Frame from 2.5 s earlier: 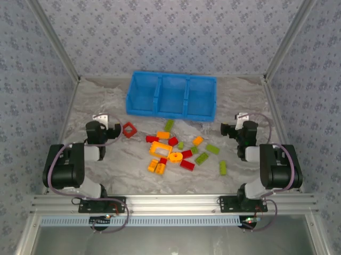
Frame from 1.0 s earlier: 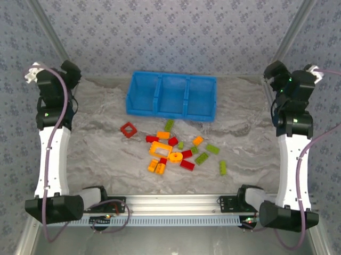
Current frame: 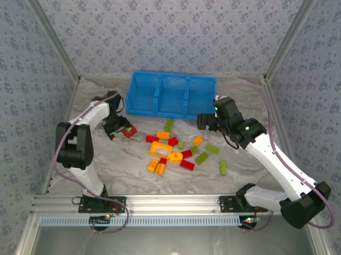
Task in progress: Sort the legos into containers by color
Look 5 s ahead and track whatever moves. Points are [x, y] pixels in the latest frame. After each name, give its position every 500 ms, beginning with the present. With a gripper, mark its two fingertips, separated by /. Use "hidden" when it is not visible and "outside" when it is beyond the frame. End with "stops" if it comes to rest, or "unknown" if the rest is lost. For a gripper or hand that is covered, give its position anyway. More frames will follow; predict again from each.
red square frame lego: [128, 130] [128, 130] [128, 130] [128, 113] [134, 83] [141, 91] [147, 98] stops
robot's left gripper: [116, 138]/[127, 131] [120, 135]/[126, 131] [124, 133]/[124, 132] [120, 118]/[120, 118] [137, 82]/[137, 82] [141, 93]/[141, 93] [142, 101]/[143, 101] [141, 102]/[144, 101] [134, 87]/[145, 81] [135, 121]/[150, 117] [137, 133]/[153, 127]
robot's right gripper: [202, 119]/[222, 119] [202, 119]/[223, 119] [193, 119]/[211, 117] [188, 111]/[207, 108] [191, 95]/[210, 95] [194, 90]/[213, 93] [195, 91]/[214, 94] [199, 102]/[219, 104] [213, 117]/[233, 120] [224, 158]/[237, 163] [218, 166]/[229, 170]

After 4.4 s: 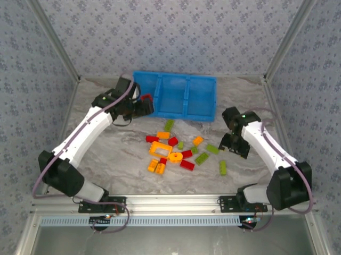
long green lego brick: [223, 168] [223, 168] [215, 147] [204, 116] [201, 103] [194, 107] stops
orange window frame lego: [161, 150] [161, 150] [161, 150] [161, 150] [161, 150] [161, 150] [161, 150] [161, 150] [160, 147] [162, 136] [168, 116]
robot's left gripper: [136, 114]/[150, 110] [136, 131]/[152, 126] [140, 132]/[154, 125] [132, 115]/[144, 104] [132, 114]/[144, 103] [130, 120]/[143, 110] [137, 133]/[149, 129] [144, 148]/[153, 148] [148, 150]/[149, 150] [146, 139]/[147, 139] [155, 93]/[156, 92]
robot's right gripper: [225, 151]/[239, 157] [219, 166]/[230, 170] [220, 167]/[225, 168] [201, 110]/[205, 111] [201, 101]/[205, 102] [197, 100]/[206, 102] [193, 91]/[203, 92] [193, 133]/[203, 132] [195, 130]/[205, 130] [197, 128]/[207, 128] [203, 113]/[215, 114]

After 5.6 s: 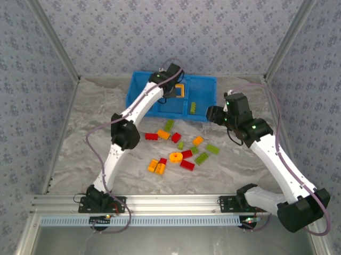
orange window frame lego: [175, 91] [174, 101] [172, 108] stops
long green lego brick: [201, 158] [201, 158] [201, 158] [201, 158] [201, 158] [201, 158] [201, 158] [203, 159] [200, 130] [201, 110] [202, 108]
robot's left gripper: [163, 94]/[164, 94] [161, 104]/[162, 104] [161, 109]/[165, 110] [160, 108]/[169, 108] [148, 106]/[162, 104] [131, 137]/[144, 133] [127, 142]/[139, 136] [128, 142]/[139, 136] [131, 137]/[141, 129] [135, 123]/[145, 116] [134, 128]/[145, 120]
robot's right gripper: [210, 112]/[221, 114] [210, 113]/[222, 116] [210, 114]/[221, 117] [214, 121]/[226, 123] [206, 146]/[218, 149] [200, 156]/[210, 163] [198, 153]/[207, 161] [200, 157]/[206, 163] [196, 132]/[201, 134] [200, 104]/[205, 105] [198, 106]/[206, 108]

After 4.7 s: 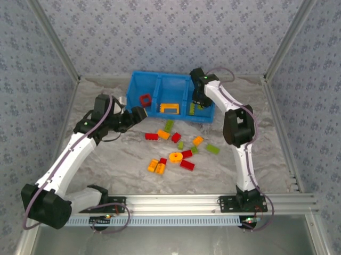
long red lego brick: [151, 137] [151, 137] [152, 136] [157, 135] [157, 135] [157, 136] [157, 136] [157, 136] [157, 137] [147, 121] [141, 104]
long green lego brick: [169, 125] [169, 125] [169, 125] [169, 125] [169, 125] [169, 125] [169, 125] [169, 125] [176, 127] [180, 127] [180, 127]
robot's left gripper: [135, 123]/[146, 116] [134, 128]/[145, 120] [137, 135]/[146, 124] [149, 136]/[156, 126] [154, 132]/[159, 125] [153, 135]/[159, 127] [151, 136]/[157, 129] [151, 137]/[155, 133] [151, 137]/[151, 137] [146, 134]/[146, 134] [134, 101]/[134, 101]
robot's right gripper: [199, 103]/[204, 105] [198, 106]/[206, 109] [190, 105]/[202, 107] [197, 128]/[209, 126] [200, 126]/[212, 126] [201, 127]/[213, 127] [202, 127]/[214, 127] [205, 127]/[217, 128] [205, 128]/[217, 129] [205, 128]/[217, 129] [198, 127]/[209, 127]

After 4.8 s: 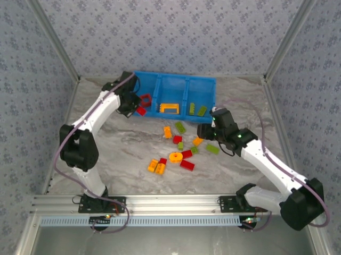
long red lego brick: [140, 109] [142, 100] [142, 105] [136, 107] [136, 107] hidden hidden [136, 107] stops
long green lego brick: [213, 149] [213, 149] [213, 149] [213, 149] [213, 149] [213, 149] [213, 149] [214, 150] [210, 140] [205, 122] [199, 105]
robot's left gripper: [134, 111]/[134, 111] [137, 97]/[137, 97] [136, 102]/[136, 102] [134, 104]/[141, 101] [139, 108]/[152, 103] [135, 124]/[147, 119] [133, 123]/[145, 116] [133, 125]/[144, 116] [133, 127]/[144, 118] [132, 125]/[143, 115] [130, 124]/[141, 115]
robot's right gripper: [200, 129]/[212, 130] [197, 126]/[209, 126] [199, 125]/[211, 126] [211, 135]/[224, 137] [209, 149]/[225, 150] [206, 144]/[223, 151] [205, 146]/[220, 155] [208, 148]/[219, 155] [197, 121]/[208, 125] [195, 95]/[205, 98] [194, 100]/[205, 103]

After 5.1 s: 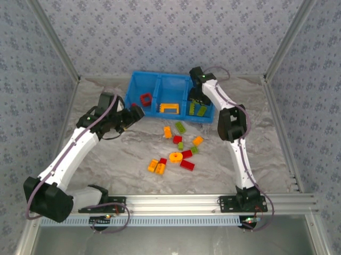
orange lego brick: [167, 132] [167, 132] [167, 132] [167, 132] [167, 132] [167, 126] [168, 106] [170, 96] stops
robot's left gripper: [130, 124]/[141, 115] [131, 131]/[142, 123] [156, 128]/[170, 124] [160, 133]/[172, 131] [163, 133]/[170, 132] [163, 132]/[168, 132] [162, 94]/[168, 92] [166, 96]/[171, 94] [167, 101]/[174, 99] [164, 92]/[176, 88] [128, 114]/[142, 106]
robot's right gripper: [194, 100]/[205, 103] [191, 94]/[205, 97] [201, 121]/[217, 123] [211, 126]/[226, 129] [210, 126]/[225, 130] [210, 126]/[225, 130] [208, 124]/[223, 128] [209, 124]/[224, 127] [208, 126]/[223, 130] [200, 134]/[215, 134] [195, 136]/[208, 141]

